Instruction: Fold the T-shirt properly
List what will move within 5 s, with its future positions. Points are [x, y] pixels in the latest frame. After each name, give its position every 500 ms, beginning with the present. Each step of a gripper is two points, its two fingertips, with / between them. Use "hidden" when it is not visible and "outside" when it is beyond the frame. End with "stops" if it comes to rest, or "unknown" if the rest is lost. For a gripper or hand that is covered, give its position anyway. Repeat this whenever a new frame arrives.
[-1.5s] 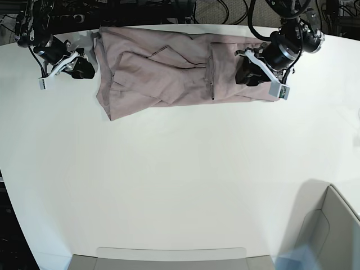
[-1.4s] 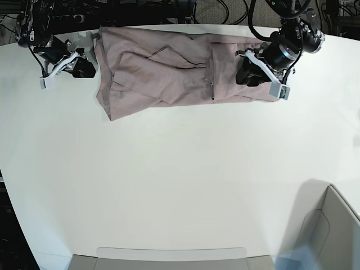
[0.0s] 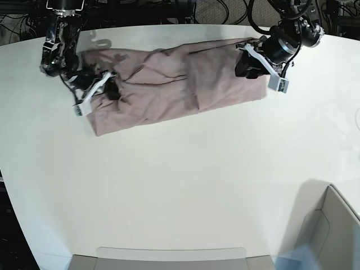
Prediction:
mauve T-shirt: [172, 84] [154, 92] [157, 94] [168, 94] [173, 95] [174, 94] [174, 94] [176, 97] [178, 98] [178, 98] [180, 99]
robot's left gripper: [243, 73]/[235, 70] [248, 68]/[240, 65] [251, 68]/[242, 65] [251, 66]/[242, 63] [251, 66]/[242, 63] [250, 63]/[241, 60] [250, 64]/[242, 61] [250, 66]/[242, 63] [248, 76]/[240, 73] [187, 72]/[187, 72] [205, 68]/[205, 68]
robot's right gripper: [115, 98]/[113, 98] [79, 118]/[77, 119] [134, 116]/[131, 118] [162, 112]/[159, 114] [185, 105]/[179, 111] [224, 88]/[217, 97] [168, 106]/[167, 107] [195, 124]/[194, 125] [163, 152]/[162, 153] [102, 114]/[101, 115] [141, 77]/[141, 78]

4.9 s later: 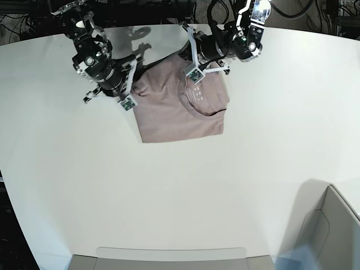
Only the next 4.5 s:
mauve T-shirt: [178, 98] [190, 106] [202, 114] [228, 125] [265, 134] [278, 135] stops
robot's left gripper: [188, 55]/[188, 54] [247, 101]/[247, 101] [223, 123]/[223, 123] [201, 113]/[201, 113] [258, 126]/[258, 126] [276, 131]/[276, 131] [298, 38]/[298, 38] outside outside outside
robot's right gripper: [128, 91]/[127, 91] [152, 71]/[151, 72] [104, 89]/[103, 90] [104, 79]/[103, 80] [105, 80]/[104, 80] [108, 82]/[107, 82] [117, 15]/[116, 15] outside outside outside

